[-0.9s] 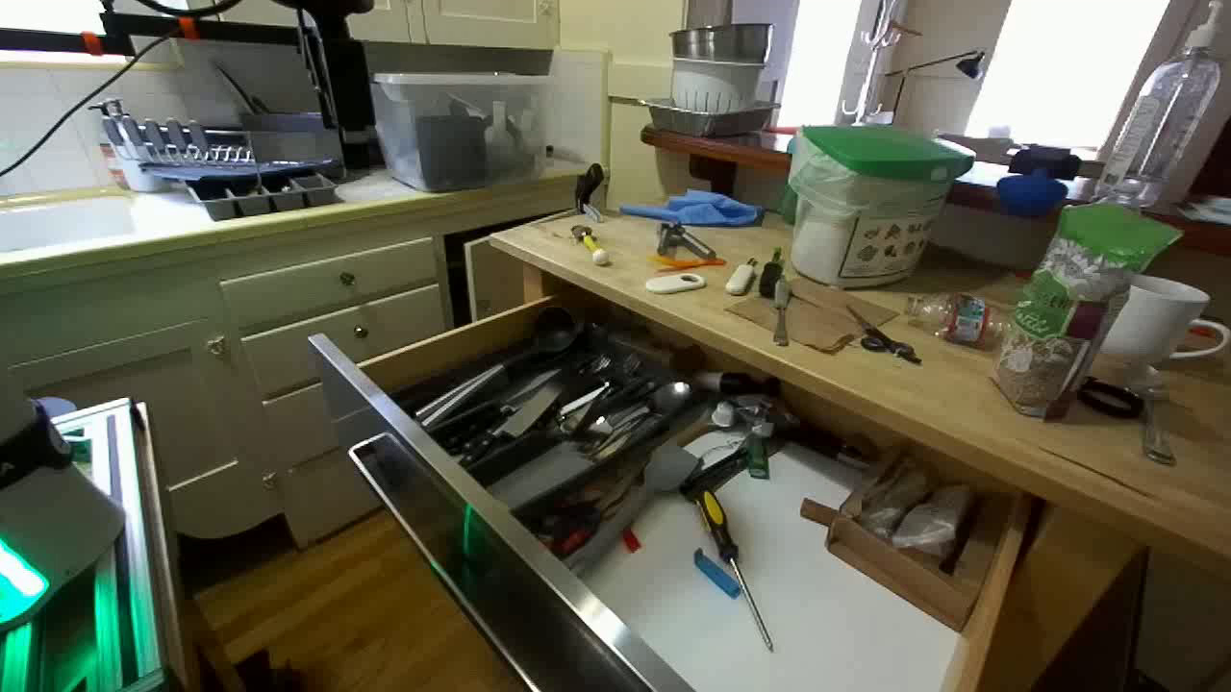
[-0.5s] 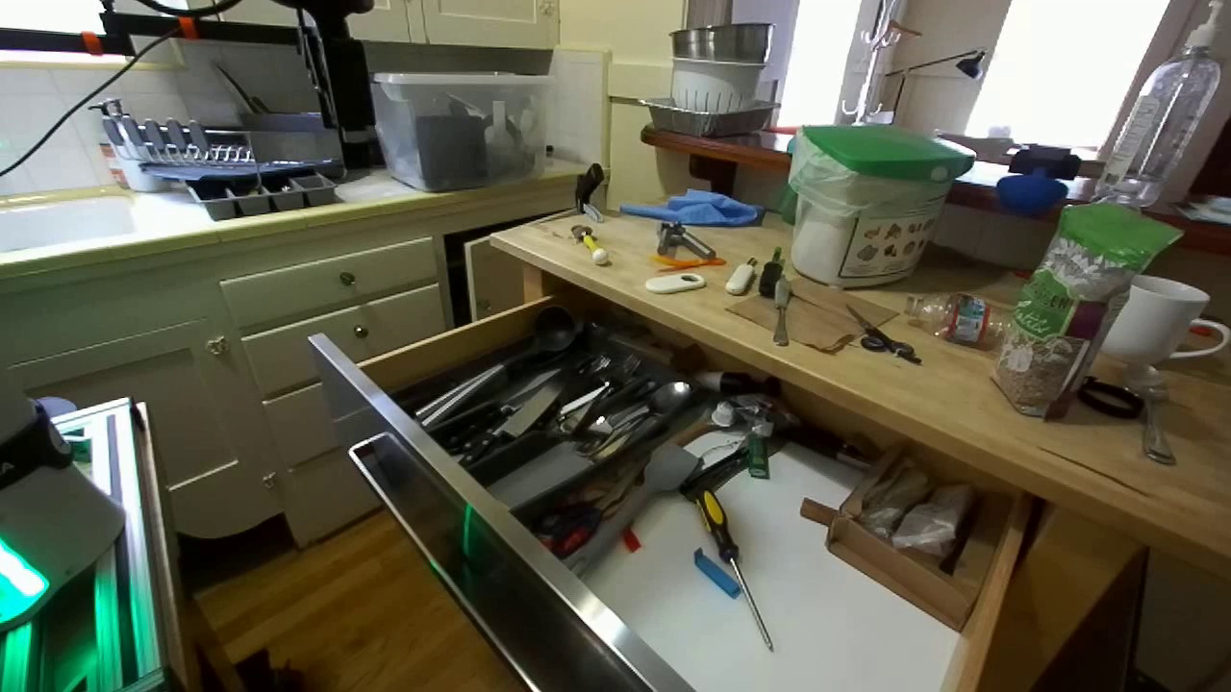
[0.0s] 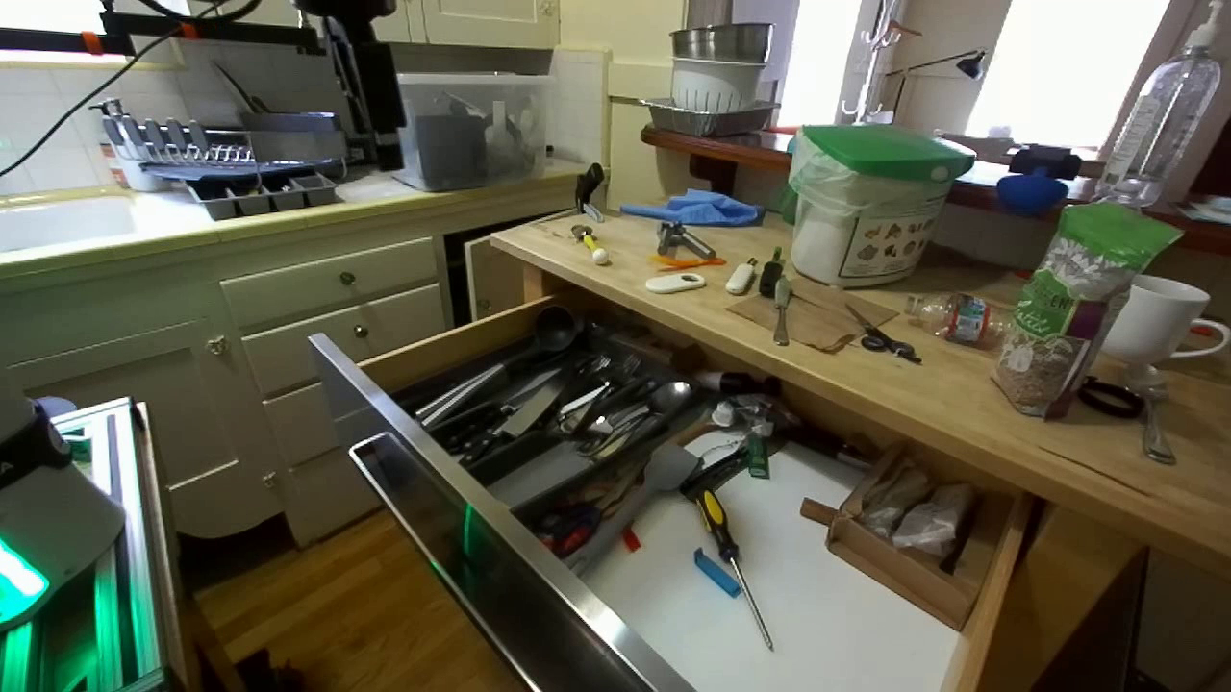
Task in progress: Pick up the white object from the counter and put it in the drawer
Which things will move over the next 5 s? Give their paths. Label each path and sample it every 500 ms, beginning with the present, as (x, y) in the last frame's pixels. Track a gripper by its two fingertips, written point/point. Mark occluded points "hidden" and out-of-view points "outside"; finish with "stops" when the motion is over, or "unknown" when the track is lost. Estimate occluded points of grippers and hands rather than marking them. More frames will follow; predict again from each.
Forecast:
white oval tool with a hole: (675, 283) (675, 283) (675, 283) (675, 283) (675, 283) (675, 283) (675, 283) (675, 283) (675, 283) (678, 283) (657, 260)
gripper: (395, 173)/(371, 138) (544, 218)/(504, 198) (635, 237)/(592, 221) (674, 239)/(630, 224) (674, 239)/(630, 224) (675, 260)/(635, 245) (683, 282)/(646, 265) (685, 284)/(650, 265) (693, 293)/(665, 278) (691, 289)/(671, 279) (665, 259)/(642, 250)

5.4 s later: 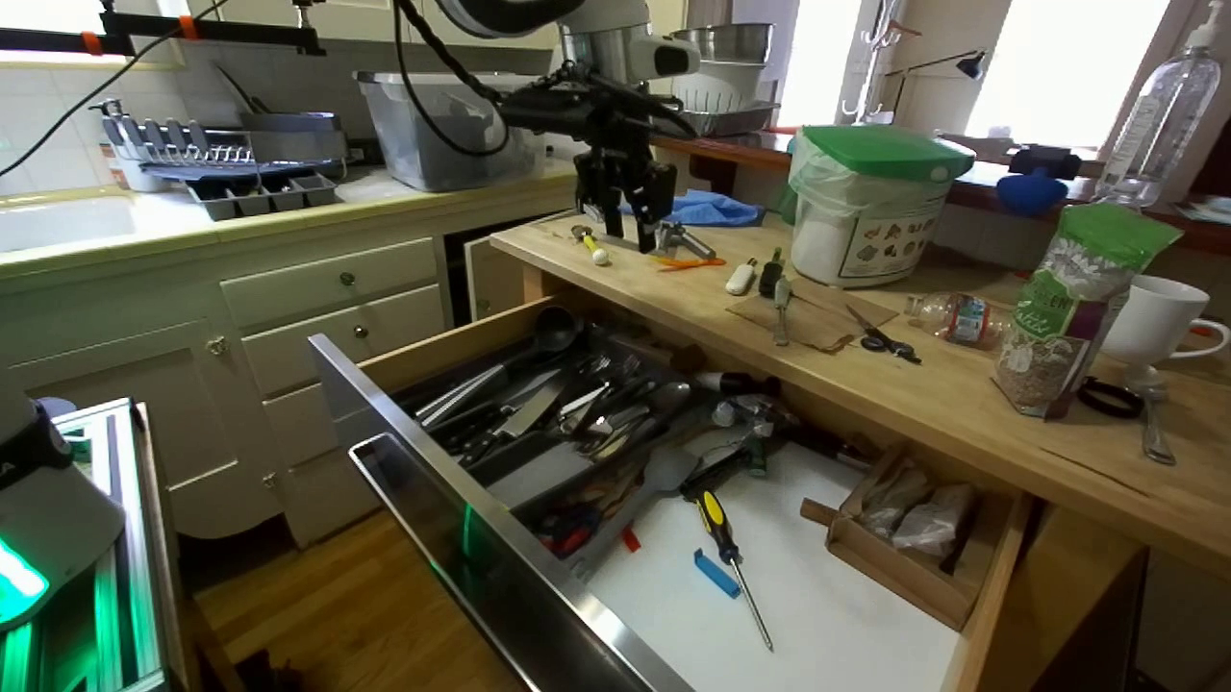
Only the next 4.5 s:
white oval tool with a hole: (635, 238) (646, 346) (667, 457) (682, 510) (707, 512) (762, 556) (812, 623) (808, 650) stops
gripper: (648, 251)/(618, 242) (662, 352)/(635, 336) (684, 477)/(664, 448) (693, 519)/(675, 486) (703, 535)/(692, 499) (766, 558)/(766, 521) (808, 642)/(815, 599) (800, 670)/(811, 625) (793, 606)/(803, 539) (755, 484)/(739, 425)

